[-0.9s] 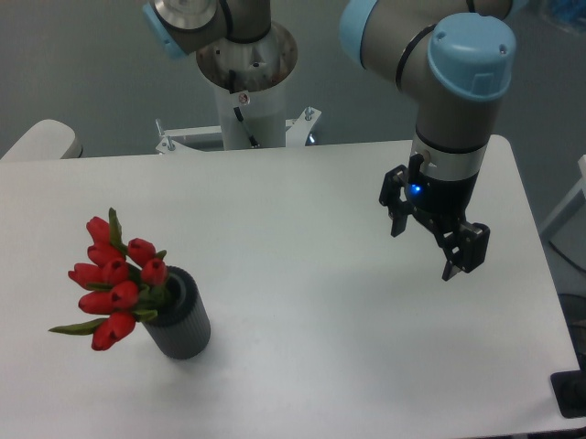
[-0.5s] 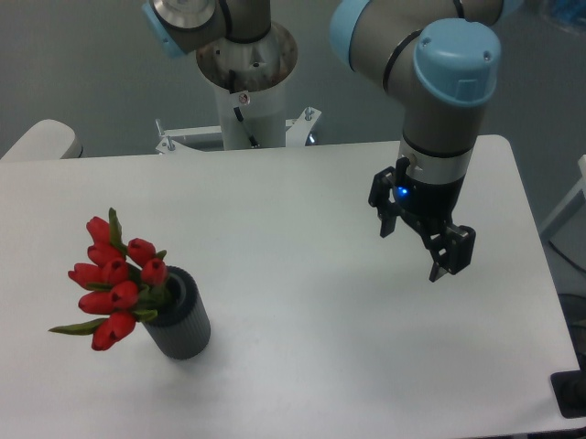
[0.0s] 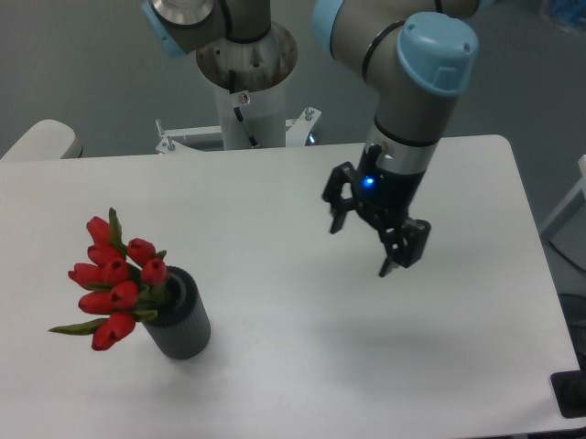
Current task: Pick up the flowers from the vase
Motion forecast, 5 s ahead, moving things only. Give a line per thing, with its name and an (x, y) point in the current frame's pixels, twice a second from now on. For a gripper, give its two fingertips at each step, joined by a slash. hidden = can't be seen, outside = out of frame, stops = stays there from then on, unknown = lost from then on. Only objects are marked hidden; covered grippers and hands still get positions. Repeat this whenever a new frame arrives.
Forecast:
red tulip bouquet: (118, 286) (118, 286) (118, 286) (118, 286) (118, 286) (118, 286) (118, 286) (113, 284) (108, 283) (108, 282) (107, 269)
gripper: (383, 271)/(337, 231) (293, 273)/(245, 232) (234, 270)/(191, 224) (195, 280)/(156, 234) (173, 294)/(139, 247) (164, 300)/(131, 252) (154, 306)/(125, 260) (144, 302)/(126, 274) (140, 302)/(126, 279) (139, 306)/(122, 283) (135, 291)/(115, 268)

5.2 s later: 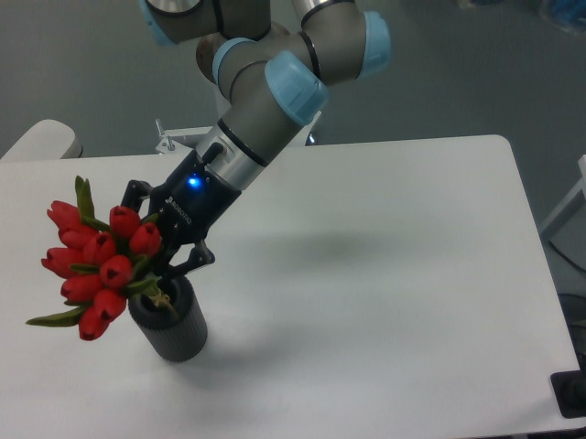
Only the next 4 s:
red tulip bouquet: (106, 262) (101, 252) (99, 217) (121, 193) (216, 205) (338, 255) (394, 289) (399, 300) (399, 302)
gripper: (134, 288)/(113, 264) (128, 281)/(105, 257) (129, 256)/(103, 231) (146, 238)/(119, 215) (229, 244)/(198, 223) (354, 290)/(321, 274) (407, 321)/(376, 305) (412, 328)/(382, 313) (410, 329)/(381, 314)

